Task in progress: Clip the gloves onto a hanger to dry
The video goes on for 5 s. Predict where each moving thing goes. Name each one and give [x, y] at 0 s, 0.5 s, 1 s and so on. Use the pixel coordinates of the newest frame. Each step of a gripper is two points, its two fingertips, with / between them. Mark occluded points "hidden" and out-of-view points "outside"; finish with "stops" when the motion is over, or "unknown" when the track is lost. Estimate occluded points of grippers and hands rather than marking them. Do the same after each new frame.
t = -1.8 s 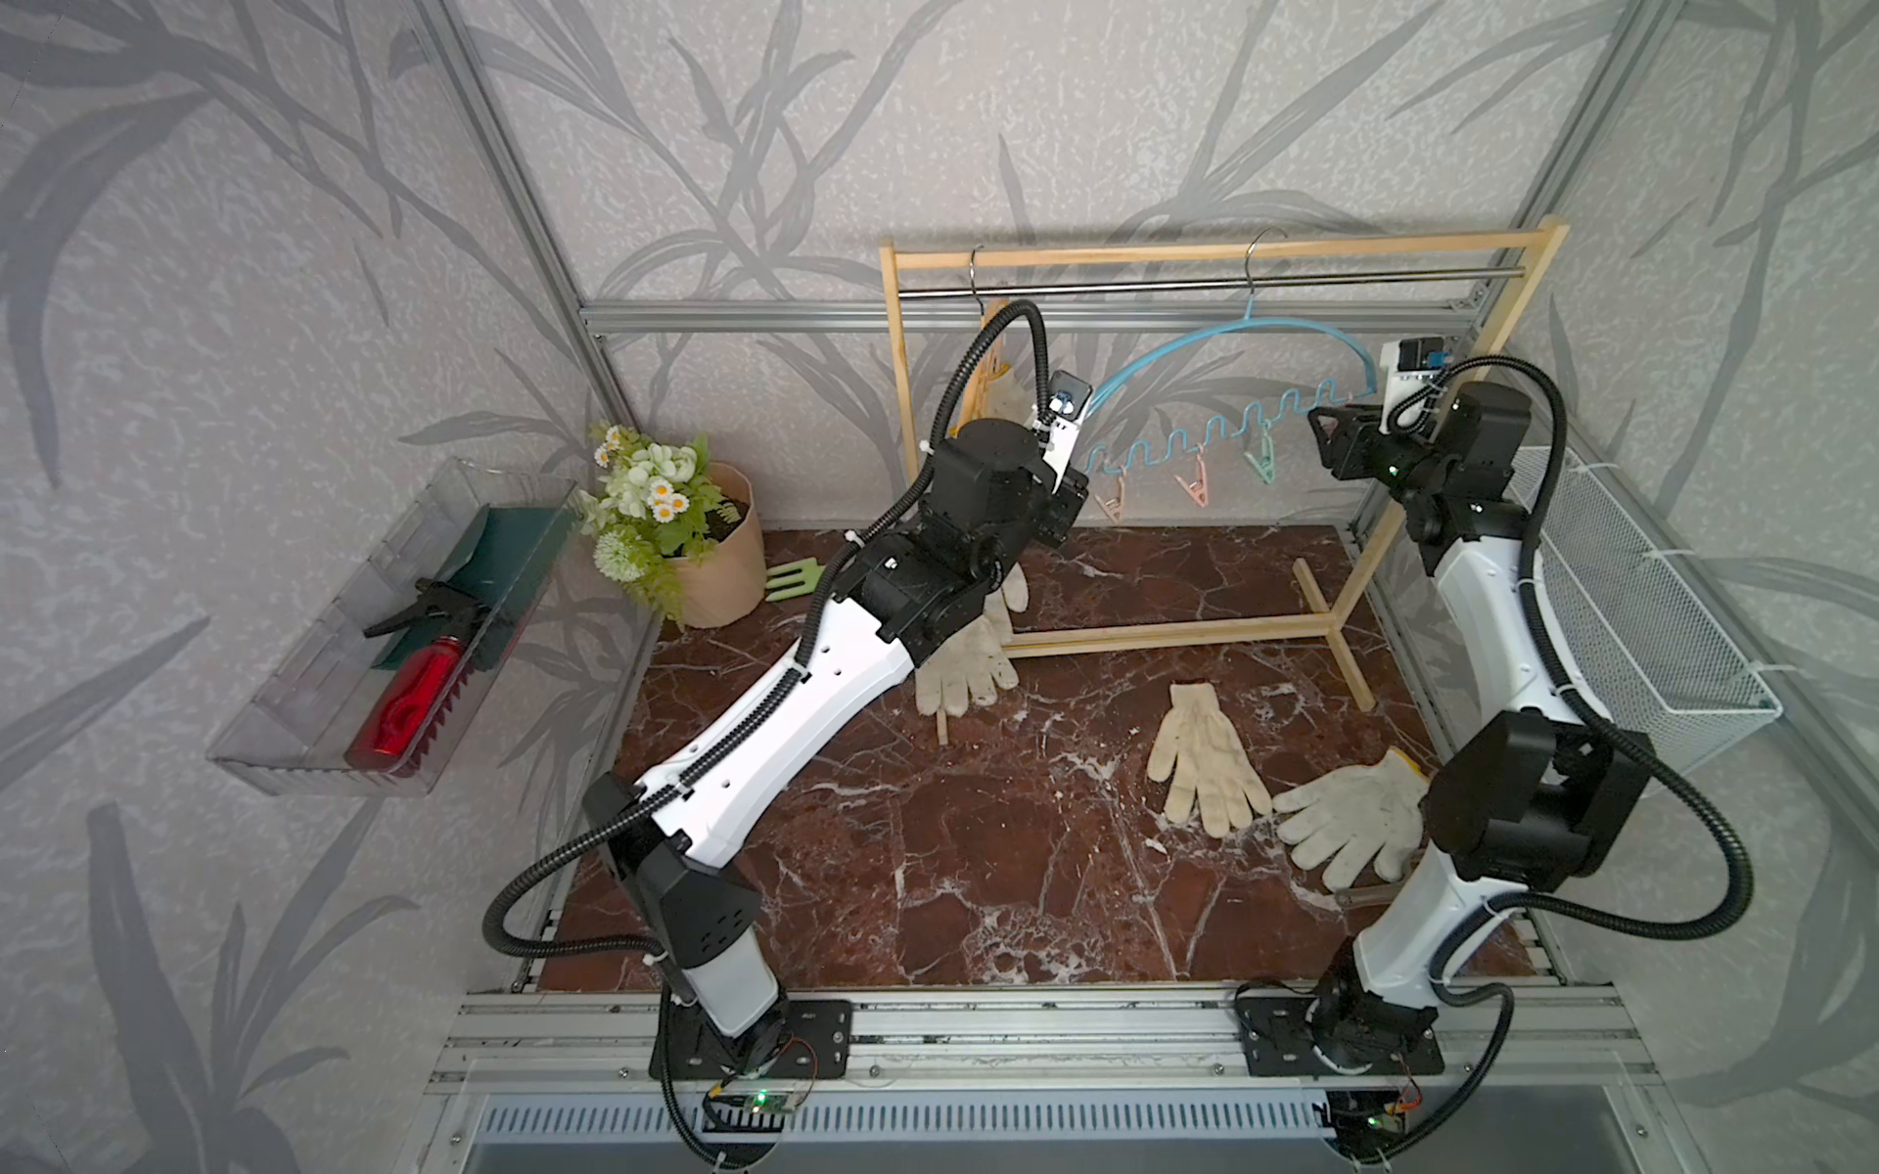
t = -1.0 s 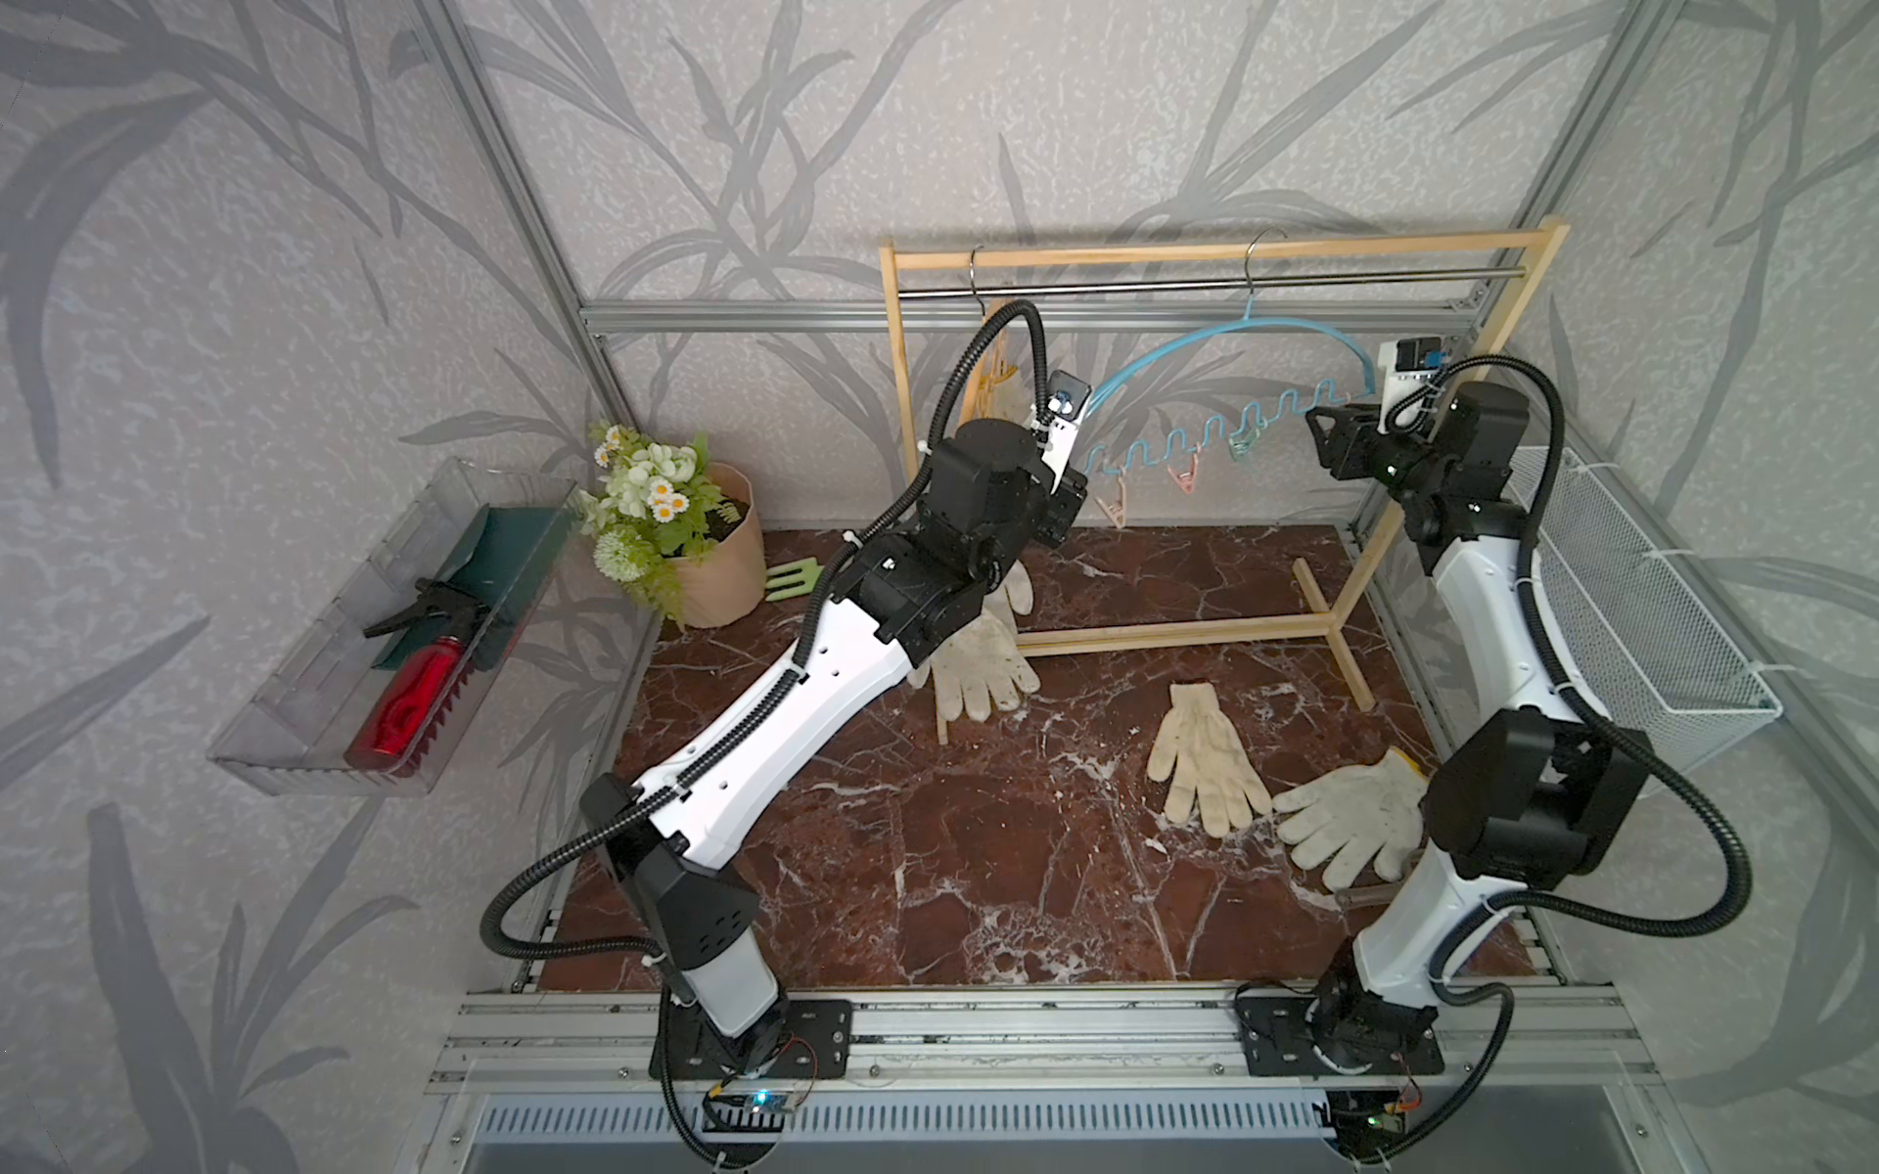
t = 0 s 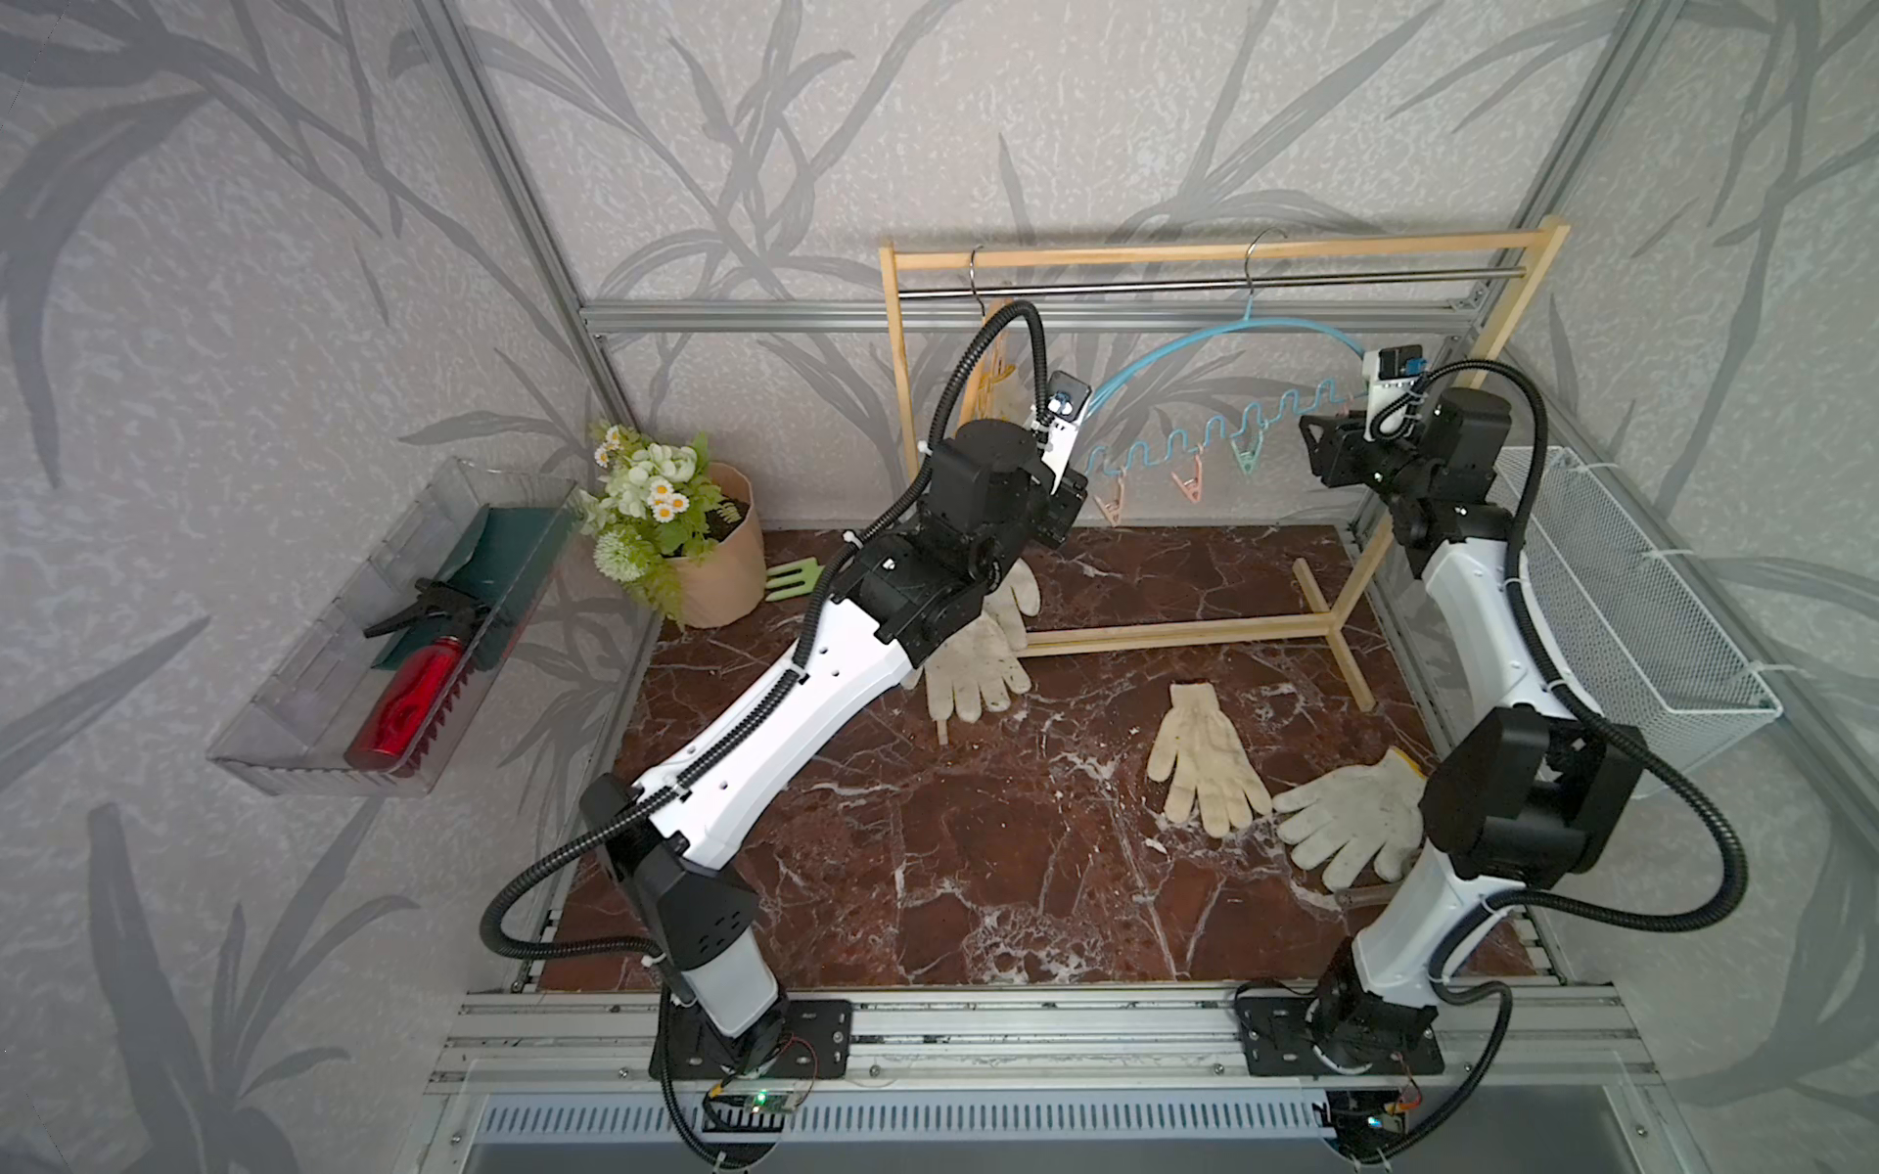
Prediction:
cream knit glove: [1207, 760] [1207, 760] [1207, 760] [1207, 760] [1207, 760] [1212, 760] [1216, 760] [1204, 758] [1201, 647] [1216, 564] [1242, 554]
robot's left gripper: [1053, 444]/[1060, 448] [1054, 446]/[1061, 449] [1045, 451]/[1064, 461] [1038, 512]/[1078, 533] [1120, 676]/[1151, 697] [1191, 713]/[1216, 727] [1187, 716]/[1218, 731] [1190, 730]/[1193, 732] [1199, 633]/[1202, 635] [1215, 554]/[1218, 556] [1234, 546]/[1237, 547]

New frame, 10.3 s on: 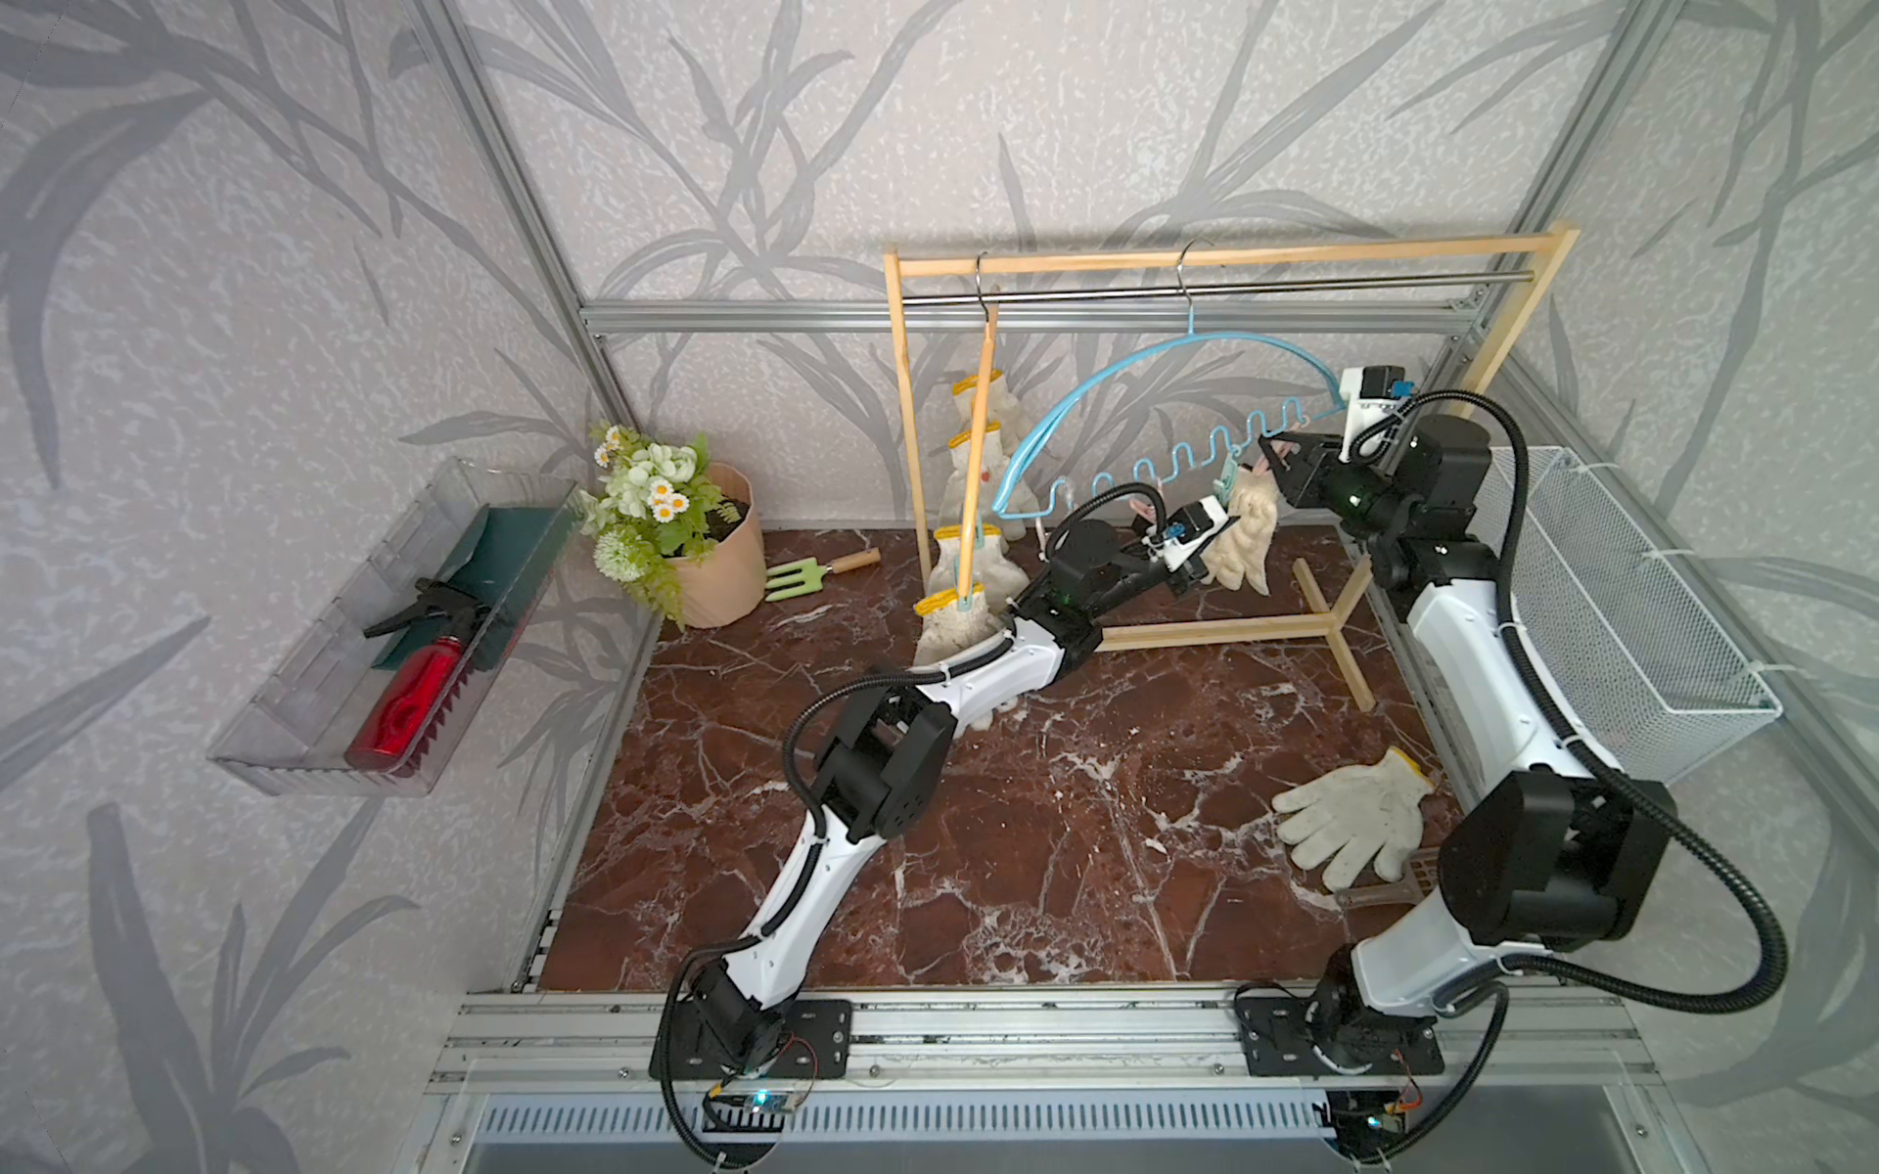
blue clip hanger: [1169, 420] [1145, 413] [1127, 413] [1125, 417] stops
cream knit glove: [1242, 531] [1240, 527] [1218, 513] [1176, 489] [1176, 494] [1187, 502] [1183, 496] stops
robot's left gripper: [1237, 513]/[1239, 516] [1237, 513]/[1239, 516] [1210, 511]/[1237, 549] [1188, 511]/[1228, 557] [1163, 536]/[1207, 574] [1146, 548]/[1190, 586] [1124, 544]/[1168, 580] [1108, 528]/[1153, 561] stops
robot's right gripper: [1261, 437]/[1274, 438] [1254, 435]/[1286, 437] [1257, 431]/[1289, 434] [1233, 440]/[1265, 440] [1184, 460]/[1215, 453] [1148, 470]/[1178, 459] [1143, 451]/[1174, 438] [1128, 452]/[1156, 439] [1117, 458]/[1144, 442] stops

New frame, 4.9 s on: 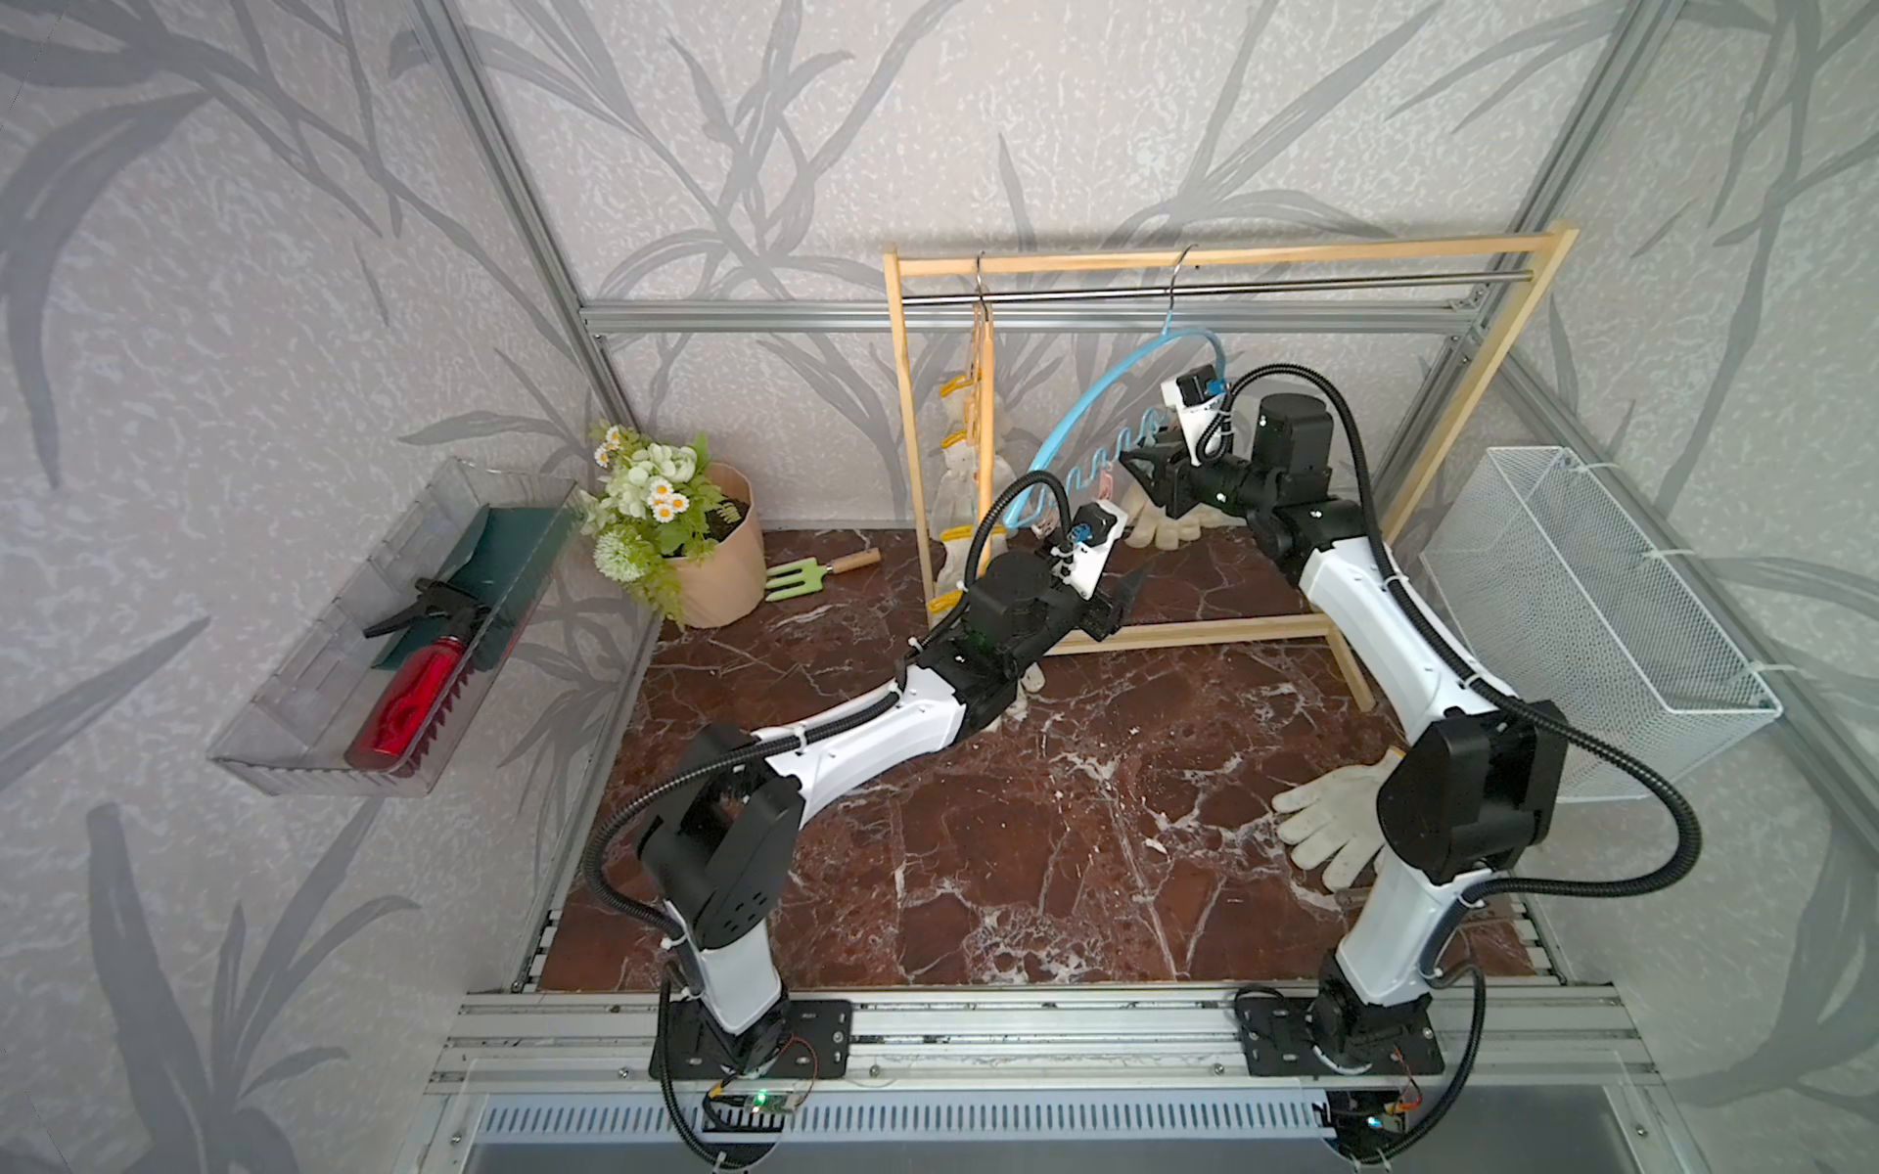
white glove with yellow cuff: [1353, 816] [1353, 816] [1353, 816] [1353, 816] [1327, 818] [1301, 820] [1263, 819] [1180, 804] [1159, 805] [1155, 807] [1154, 768]
robot's left gripper: [1103, 529]/[1147, 561] [1103, 530]/[1147, 562] [1136, 574]/[1177, 608] [1226, 736]/[1255, 774] [1291, 779]/[1316, 822] [1305, 834]/[1306, 836] [1171, 828]/[1172, 830] [1091, 794]/[1119, 833] [1160, 738]/[1190, 763] [1168, 774]/[1185, 789] [1141, 767]/[1143, 769]

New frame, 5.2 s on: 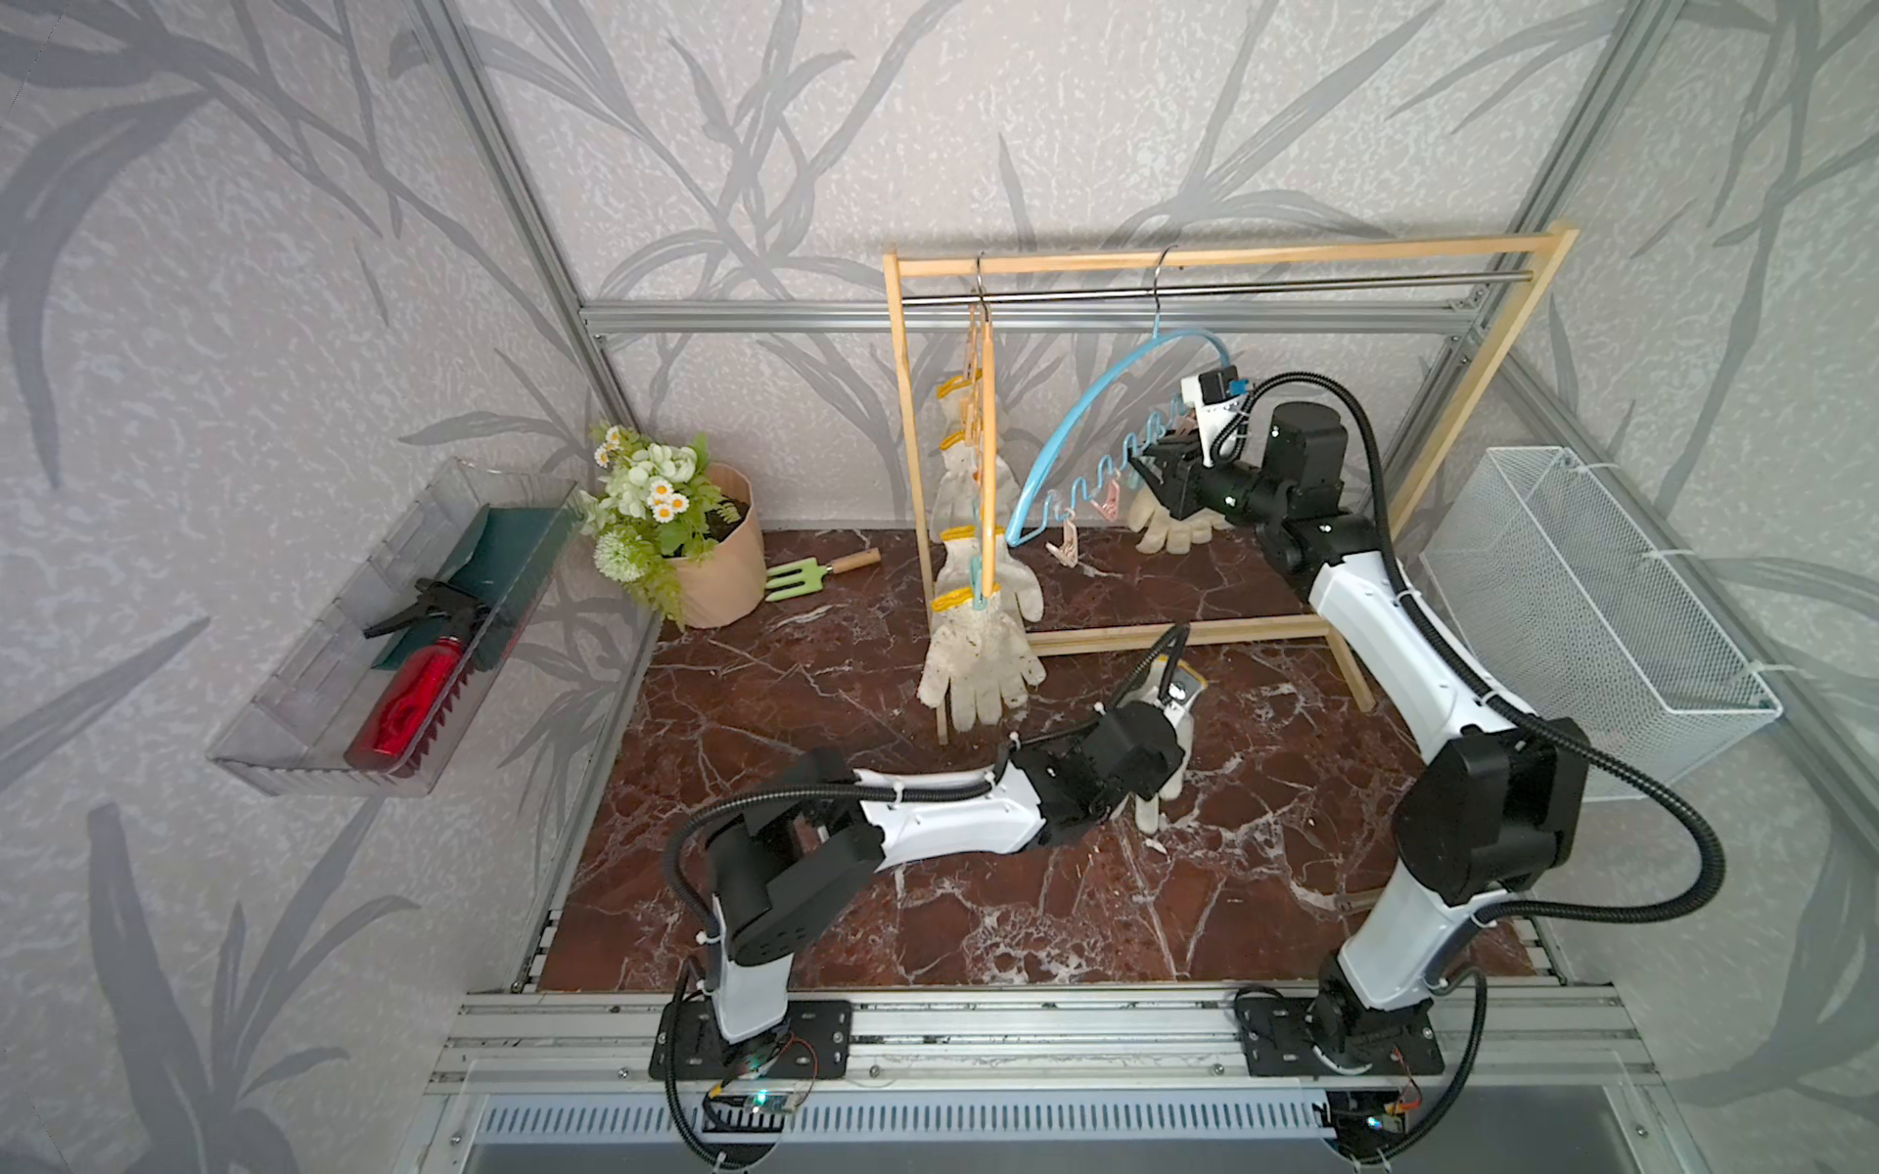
blue clip hanger: [1116, 429] [1099, 433] [1095, 434] [1092, 434] [1092, 434] [1080, 435] [1067, 436] stops
cream knit glove: [1177, 493] [1182, 496] [1183, 493] [1180, 499] [1183, 493] [1151, 492] [1118, 491] [1093, 492] [1115, 501] [1122, 504] [1085, 502]
white glove with yellow cuff: [1154, 743] [1142, 628] [1122, 596] [1124, 575] [1124, 566] [1102, 553] [1080, 539] stops
robot's left gripper: [1154, 715]/[1156, 717] [1144, 592]/[1147, 594] [1118, 573]/[1121, 574] [1119, 552]/[1121, 553] [1123, 543]/[1125, 544] [1129, 528]/[1131, 530] [1110, 548]/[1139, 565] [1132, 623]/[1182, 659] [996, 657]/[1062, 691] [800, 704]/[889, 715] [718, 699]/[797, 688]
robot's right gripper: [1127, 454]/[1141, 448] [1131, 453]/[1143, 448] [1130, 455]/[1142, 450] [1130, 456]/[1141, 451] [1129, 455]/[1140, 451] [1127, 456]/[1142, 450] [1125, 474]/[1156, 463] [1159, 506]/[1199, 496] [1186, 584]/[1243, 580] [1195, 632]/[1268, 628] [1202, 676]/[1277, 667]

